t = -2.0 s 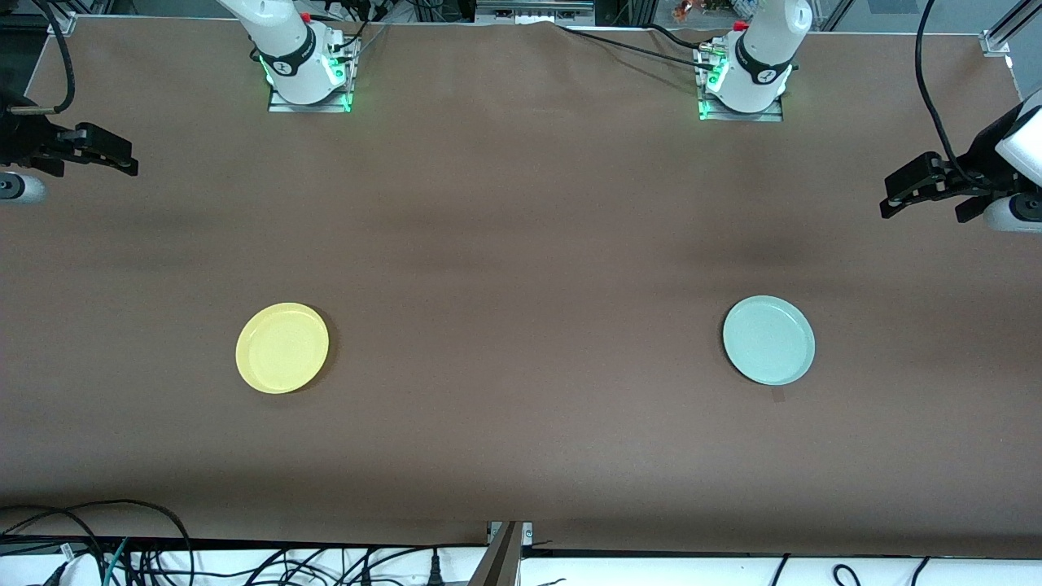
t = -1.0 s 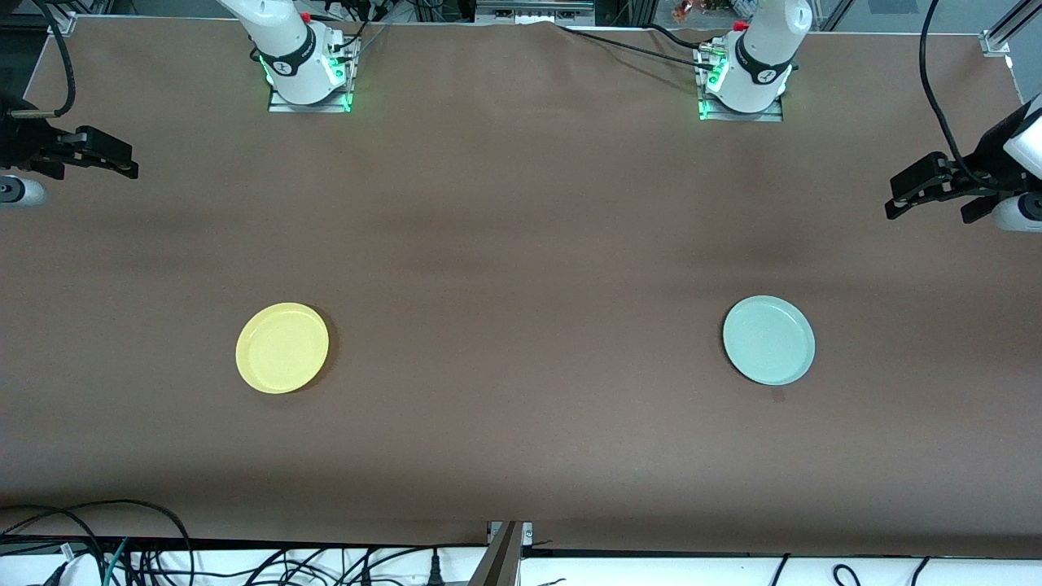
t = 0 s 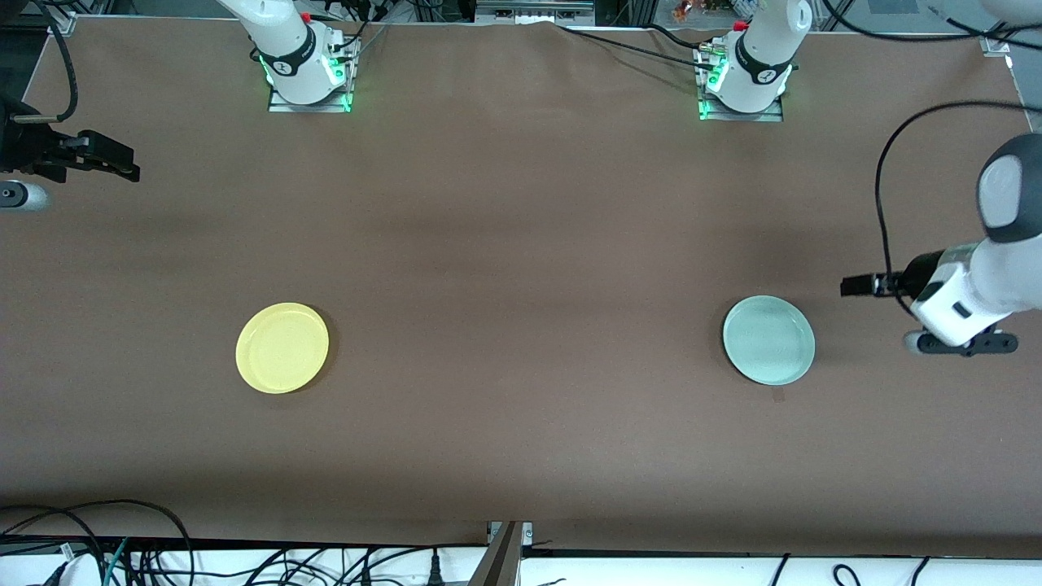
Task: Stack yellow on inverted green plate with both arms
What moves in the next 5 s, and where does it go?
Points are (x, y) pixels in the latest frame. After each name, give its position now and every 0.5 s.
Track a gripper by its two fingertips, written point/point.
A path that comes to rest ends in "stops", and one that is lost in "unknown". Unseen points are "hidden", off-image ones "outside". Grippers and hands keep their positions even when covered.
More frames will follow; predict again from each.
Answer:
pale green plate: (768, 340) (768, 340) (768, 340) (768, 340) (768, 338) (768, 334) (766, 326) (765, 316) hidden (608, 294) (567, 308)
robot's left gripper: (842, 291)/(897, 291) (810, 327)/(857, 326) (786, 321)/(827, 320) (785, 324)/(824, 323) (800, 331)/(818, 330) (807, 334)/(808, 334) (816, 325)/(818, 325) (817, 308)/(819, 309) (745, 294)/(748, 294) (630, 284)/(632, 284) (574, 291)/(575, 291)
robot's right gripper: (67, 176)/(134, 176) (67, 177)/(134, 176) (66, 178)/(133, 178) (65, 179)/(133, 179) (63, 180)/(131, 180) (62, 184)/(129, 183) (66, 192)/(133, 192) (89, 222)/(148, 224) (179, 301)/(224, 304) (213, 327)/(249, 329) (227, 336)/(260, 336)

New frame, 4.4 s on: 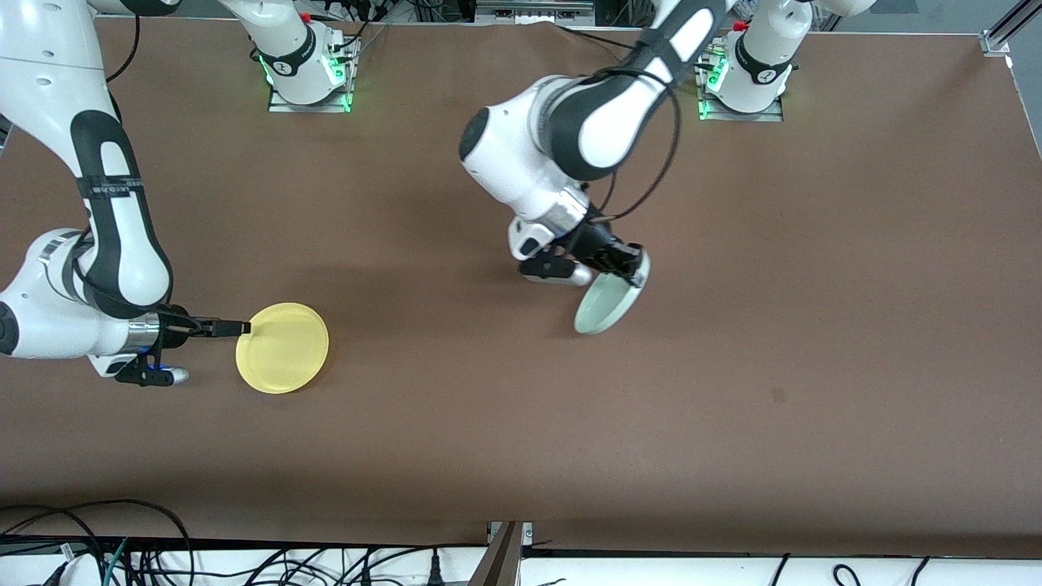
yellow plate: (282, 348) (282, 348) (283, 348) (284, 347) (284, 344) (289, 337) (314, 329) (350, 322) (399, 314) (458, 299) (500, 281)
pale green plate: (612, 293) (571, 306) (547, 306) (531, 298) (515, 289) stops
robot's left gripper: (642, 281)/(643, 282) (577, 289)/(578, 289) (547, 299)/(547, 299) (530, 286)/(531, 285) (498, 261)/(511, 250) (464, 258)/(495, 250) (443, 286)/(484, 284) (459, 311)/(504, 306) (516, 333)/(566, 333) (599, 319)/(656, 324) (718, 283)/(782, 291)
robot's right gripper: (211, 325)/(247, 327) (225, 335)/(259, 336) (236, 338)/(254, 338) (248, 338)/(248, 338) (240, 345)/(240, 345) (237, 342)/(238, 342) (264, 332)/(265, 332) (301, 324)/(302, 324) (346, 310)/(347, 310) (430, 293)/(431, 293) (458, 273)/(459, 273)

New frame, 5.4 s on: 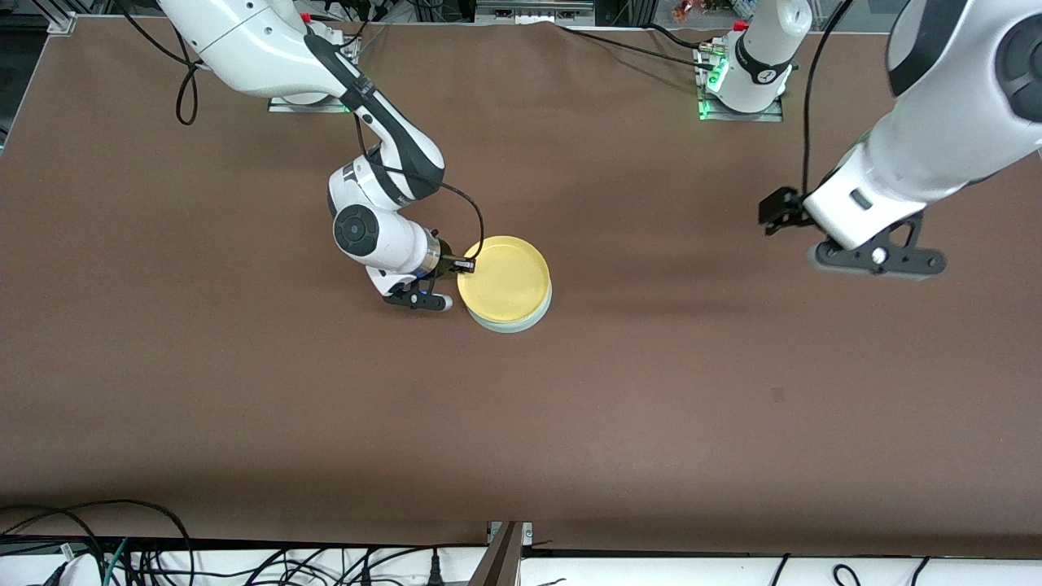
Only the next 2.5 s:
robot's left gripper: (767, 230)/(833, 237) (830, 186)/(897, 191) (870, 193)/(936, 195) (890, 199)/(957, 202) (869, 211)/(934, 216) (864, 214)/(929, 221)
robot's right gripper: (462, 271)/(462, 271) (465, 272)/(466, 272) (459, 274)/(470, 275) (366, 291)/(409, 296) (225, 295)/(277, 295) (119, 250)/(182, 250)

